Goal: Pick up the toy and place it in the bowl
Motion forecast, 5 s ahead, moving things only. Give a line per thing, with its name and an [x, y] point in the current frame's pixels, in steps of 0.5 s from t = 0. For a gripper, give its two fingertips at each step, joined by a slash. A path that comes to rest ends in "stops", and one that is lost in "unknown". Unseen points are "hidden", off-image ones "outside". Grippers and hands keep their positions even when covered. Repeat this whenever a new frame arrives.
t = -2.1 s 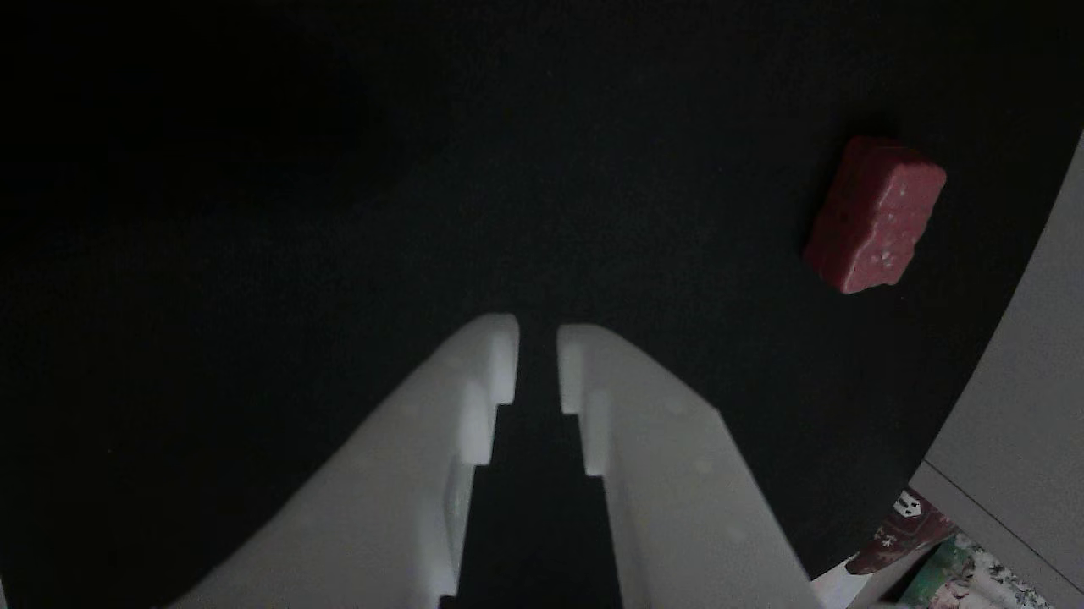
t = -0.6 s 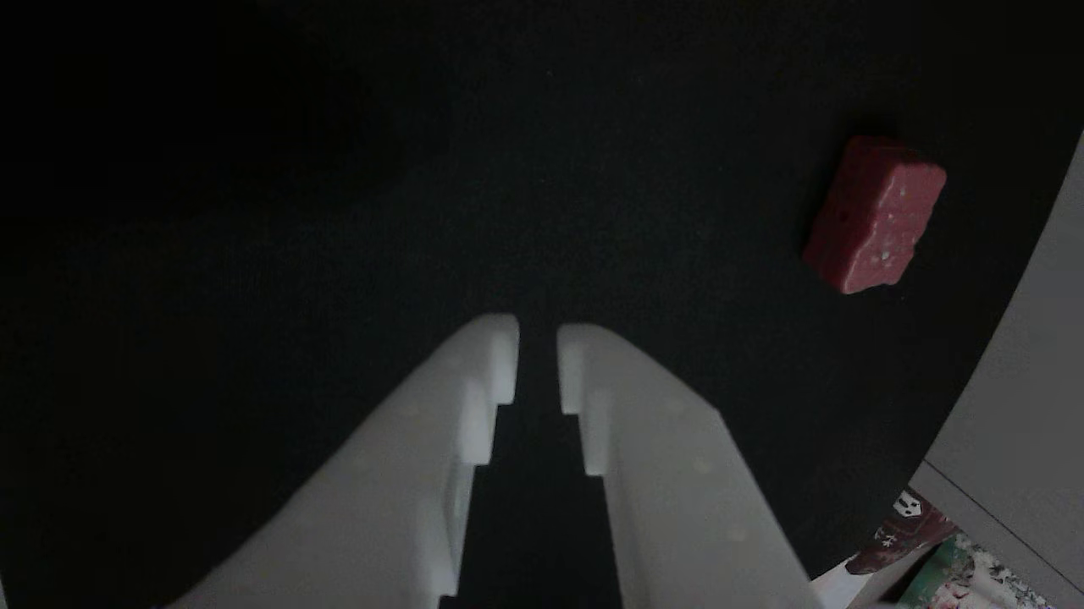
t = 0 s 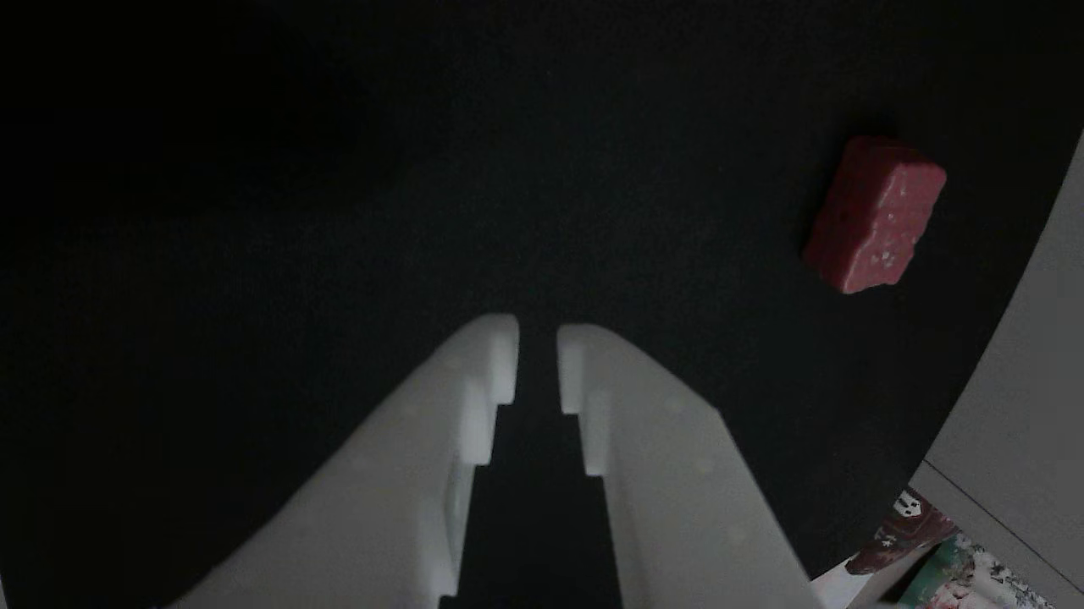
red toy meat cube: [874, 215] [874, 215] [875, 214] [837, 209] [739, 198] [665, 183] [601, 179] [541, 187] [563, 183] [684, 202] [766, 257]
white gripper: [506, 318]/[569, 328] [506, 318]/[569, 328] [506, 318]/[569, 328] [506, 318]/[569, 328] [506, 318]/[569, 328] [506, 318]/[569, 328] [506, 318]/[570, 328] [507, 318]/[690, 334] [508, 318]/[938, 348] [509, 318]/[988, 360] [510, 318]/[1018, 367]

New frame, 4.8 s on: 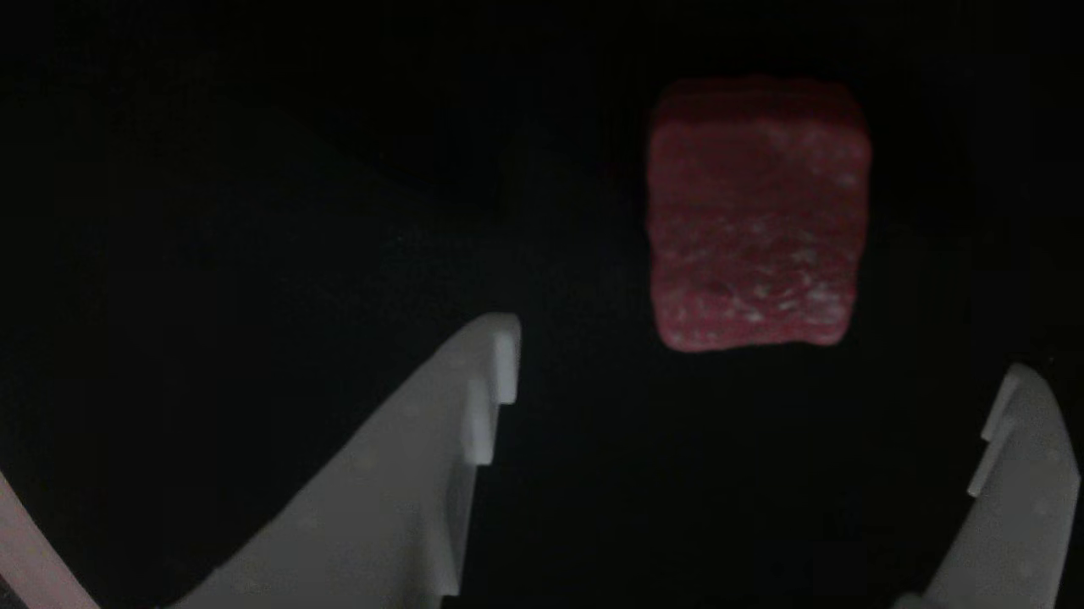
red toy meat cube: [757, 213] [779, 323] [639, 328] [633, 322] [628, 316] [628, 315] hidden hidden hidden hidden hidden
white gripper: [510, 318]/[1018, 367] [510, 318]/[1018, 367] [506, 318]/[821, 332] [505, 316]/[788, 329] [503, 315]/[754, 326] [503, 315]/[754, 326] [504, 316]/[805, 333] [506, 317]/[890, 343] [508, 318]/[931, 350] [508, 317]/[793, 341] [508, 317]/[655, 332]

